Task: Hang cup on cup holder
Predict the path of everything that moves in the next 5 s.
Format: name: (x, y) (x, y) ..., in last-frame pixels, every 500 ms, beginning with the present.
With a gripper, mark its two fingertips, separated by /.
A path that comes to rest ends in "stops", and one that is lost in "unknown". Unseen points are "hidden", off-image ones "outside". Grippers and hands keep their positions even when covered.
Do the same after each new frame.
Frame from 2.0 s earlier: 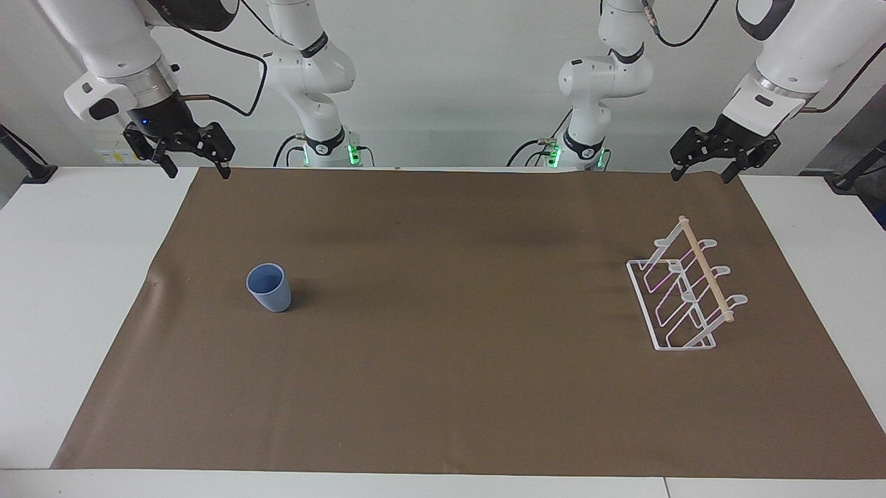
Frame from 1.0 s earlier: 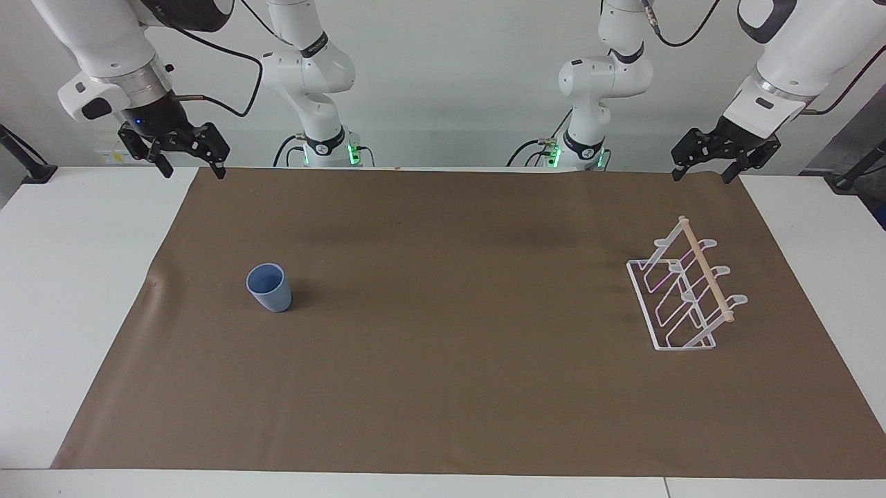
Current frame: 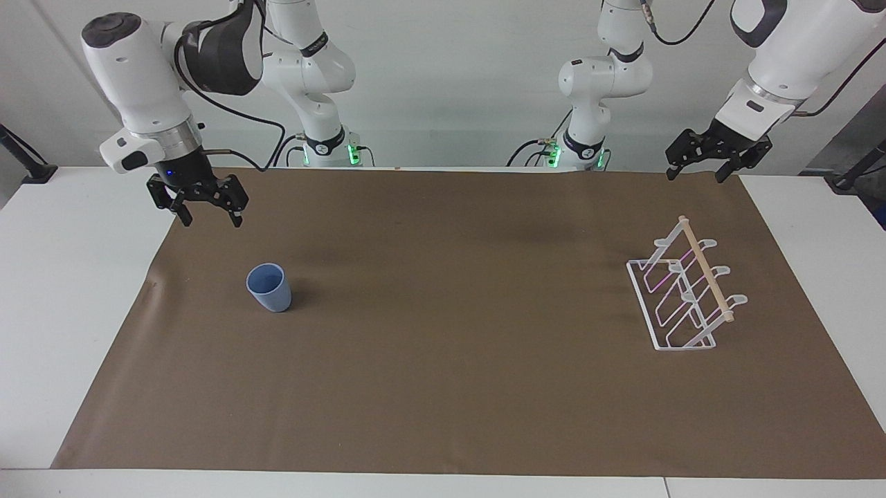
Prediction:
blue plastic cup: (270, 288) (270, 288) (270, 288) (270, 288) (270, 288) (270, 287) (270, 284) (274, 285) (322, 282) (391, 266) (447, 243)
robot's left gripper: (673, 176)/(719, 178) (673, 176)/(719, 178) (673, 176)/(718, 178) (671, 177)/(716, 179) (669, 177)/(714, 179) (669, 178)/(714, 180) (668, 178)/(713, 179) (659, 177)/(703, 180) (636, 183)/(671, 175) (614, 192)/(629, 173) (616, 201)/(604, 175)
robot's right gripper: (191, 224)/(237, 225) (213, 254)/(256, 255) (223, 277)/(264, 278) (230, 277)/(269, 278) (230, 277)/(269, 279) (237, 278)/(266, 280) (253, 280)/(255, 281) (255, 283)/(257, 283) (304, 286)/(306, 285) (376, 274)/(377, 273) (432, 253)/(433, 251)

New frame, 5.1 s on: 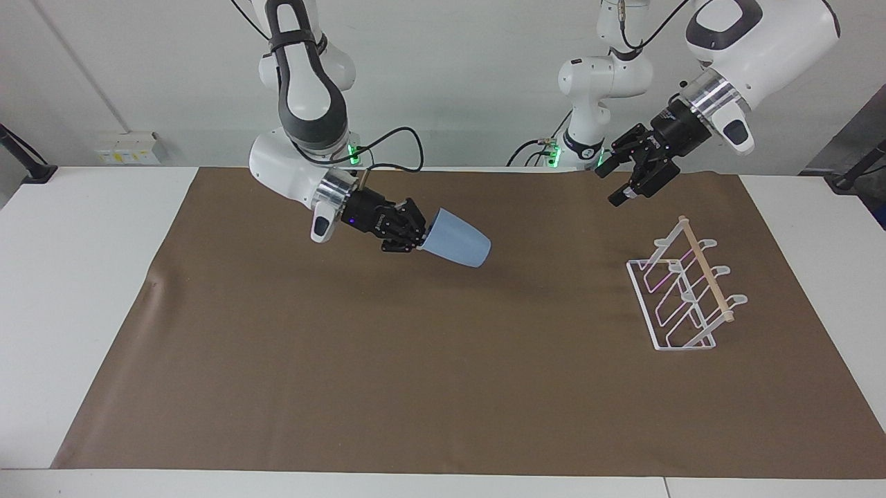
blue plastic cup: (455, 239) (497, 216) (533, 196) (536, 195) (536, 195) (534, 196) (534, 196) (534, 196) (534, 196) (535, 197) (544, 202)
robot's left gripper: (614, 201)/(600, 176) (571, 202)/(560, 180) (557, 216)/(548, 193) (550, 210)/(545, 189) (550, 211)/(547, 192) (549, 216)/(547, 197) (552, 219)/(547, 199) (546, 220)/(542, 200) (543, 221)/(541, 205) (542, 221)/(540, 205) (549, 226)/(549, 210)
robot's right gripper: (441, 248)/(442, 246) (488, 225)/(490, 224) (516, 207)/(517, 205) (517, 206)/(518, 204) (517, 207)/(518, 205) (516, 208)/(517, 206) (516, 207)/(517, 205) (516, 207)/(517, 205) (515, 208)/(517, 206) (513, 211)/(519, 202) (497, 220)/(518, 189)

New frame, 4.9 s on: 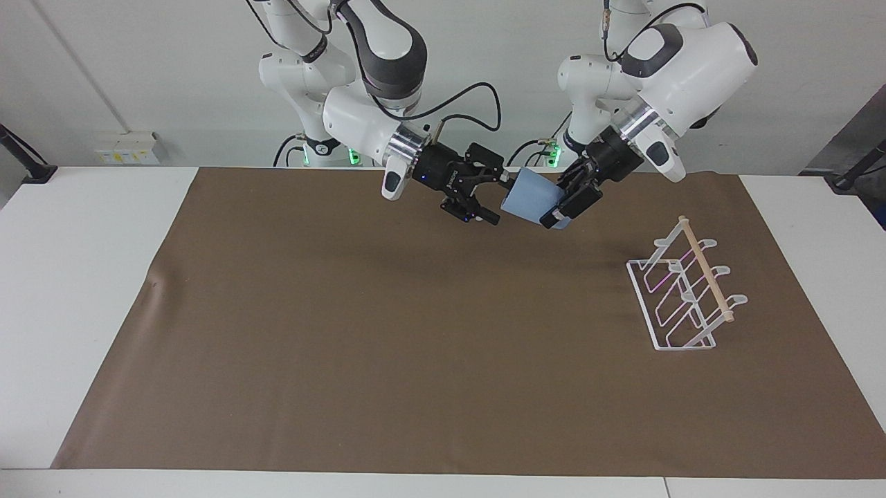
blue plastic cup: (539, 199) (574, 217) (640, 233) (694, 258) (713, 280) (713, 285) (709, 286) (705, 287) (692, 295) (670, 307) (670, 307)
robot's left gripper: (547, 225)/(546, 208) (582, 241)/(588, 224) (641, 254)/(649, 234) (711, 271)/(721, 248) (730, 299)/(740, 274) (728, 304)/(739, 279) (723, 306)/(735, 281) (720, 306)/(733, 281) (714, 307)/(729, 283) (714, 307)/(734, 276) (706, 301)/(726, 271)
robot's right gripper: (499, 220)/(519, 190) (475, 234)/(505, 198) (388, 238)/(429, 205) (309, 220)/(359, 208) (254, 202)/(305, 197) (237, 201)/(286, 201) (228, 208)/(274, 210) (227, 201)/(274, 202) (219, 185)/(267, 187) stops

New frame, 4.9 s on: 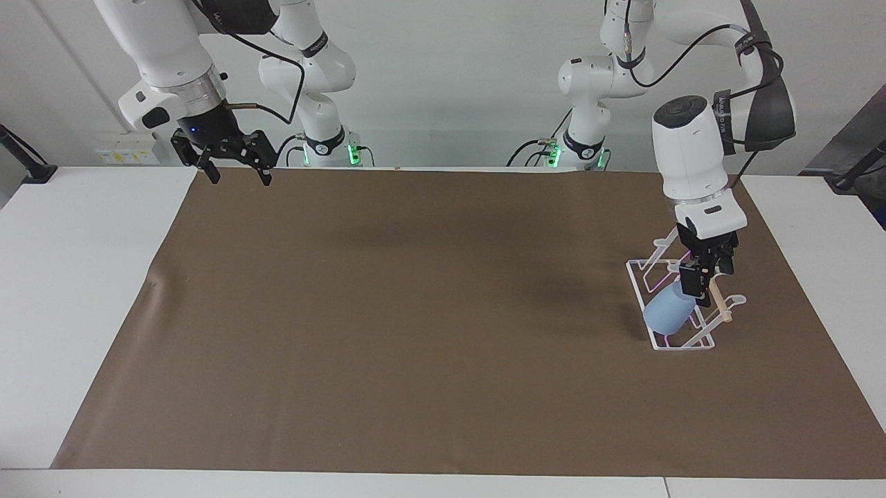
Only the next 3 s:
robot's left gripper: (708, 304)/(729, 273) (697, 271)/(724, 246) (691, 234)/(728, 220) (701, 206)/(749, 205) (722, 195)/(768, 192) (687, 196)/(734, 197) (670, 191)/(718, 191)

